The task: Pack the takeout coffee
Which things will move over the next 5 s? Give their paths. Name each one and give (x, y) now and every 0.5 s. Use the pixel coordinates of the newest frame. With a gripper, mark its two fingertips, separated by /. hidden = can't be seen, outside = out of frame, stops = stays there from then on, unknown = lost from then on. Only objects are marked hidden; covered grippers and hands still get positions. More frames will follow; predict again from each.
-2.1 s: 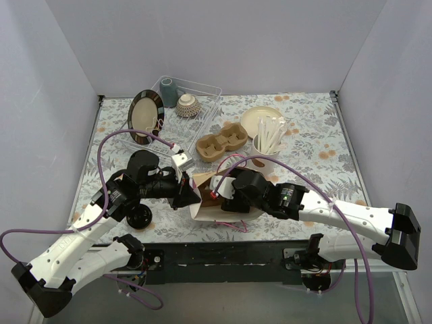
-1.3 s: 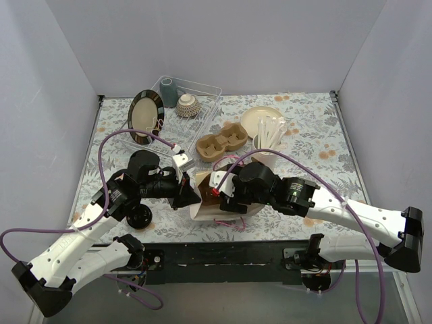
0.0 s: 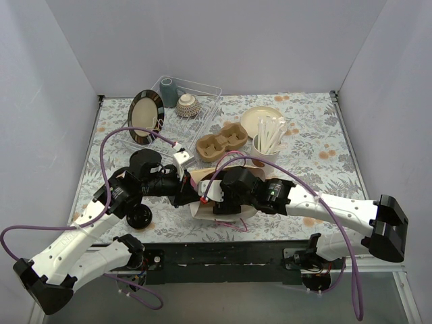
robot's right gripper: (224, 200)/(225, 178) (224, 200)/(225, 178) (228, 215)/(224, 192) (224, 204)/(222, 183) (231, 200)/(229, 178) (238, 197)/(237, 175) (238, 200)/(235, 178) (236, 199)/(232, 178) (233, 199)/(229, 178) (233, 199)/(229, 176) (237, 200)/(232, 176)

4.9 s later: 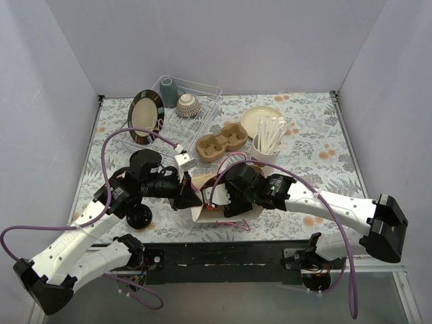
paper bag with pink handles: (227, 196) (229, 195) (229, 191) (229, 191) (229, 190) (229, 186) (229, 182) stops
robot's left gripper: (202, 202)/(203, 203) (202, 200)/(203, 201) (202, 191)/(204, 194) (200, 190)/(204, 195) (197, 188)/(205, 196) (195, 181)/(206, 191) (192, 169)/(207, 183) (187, 164)/(205, 182) (184, 163)/(202, 181) stops
robot's right gripper: (236, 199)/(231, 176) (239, 201)/(235, 177) (236, 200)/(233, 176) (237, 199)/(235, 174) (235, 194)/(234, 169) (235, 181)/(236, 156) (234, 171)/(240, 146) (239, 159)/(249, 135) (240, 153)/(249, 133) (243, 148)/(251, 132) (250, 138)/(260, 123)

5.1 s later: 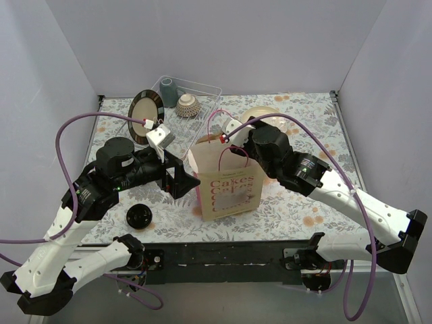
white wrapped straw: hidden hidden hidden hidden hidden (273, 145) (273, 145) (274, 143) (282, 133) (299, 110) (272, 125)
robot's left gripper: (183, 162)/(201, 181) (182, 162)/(200, 182) (181, 163)/(199, 182) (180, 156)/(199, 175) (179, 142)/(201, 153) (180, 146)/(202, 156) (178, 146)/(201, 155) (177, 147)/(201, 157) (174, 147)/(197, 158) (171, 148)/(193, 161) (168, 151)/(190, 163)
robot's right gripper: (250, 138)/(260, 123) (247, 139)/(256, 124) (249, 136)/(258, 122) (257, 111)/(272, 99) (285, 121)/(301, 120) (275, 131)/(286, 130) (274, 130)/(280, 130) (280, 126)/(280, 126) (291, 111)/(291, 111) (326, 90)/(326, 90) (299, 108)/(299, 108)

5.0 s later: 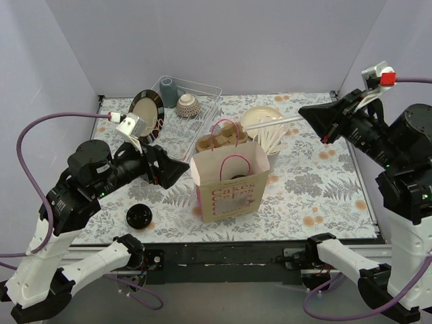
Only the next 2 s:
white wrapped straw: (273, 123) (260, 142) (251, 152) (241, 163) (233, 172)
robot's left gripper: (168, 151)/(190, 164) (168, 152)/(190, 163) (165, 158)/(186, 167) (161, 157)/(183, 167) (161, 151)/(184, 162)
robot's right gripper: (301, 107)/(301, 107) (283, 122)/(283, 122) (251, 128)/(251, 128) (216, 138)/(220, 135) (221, 134)/(244, 123)

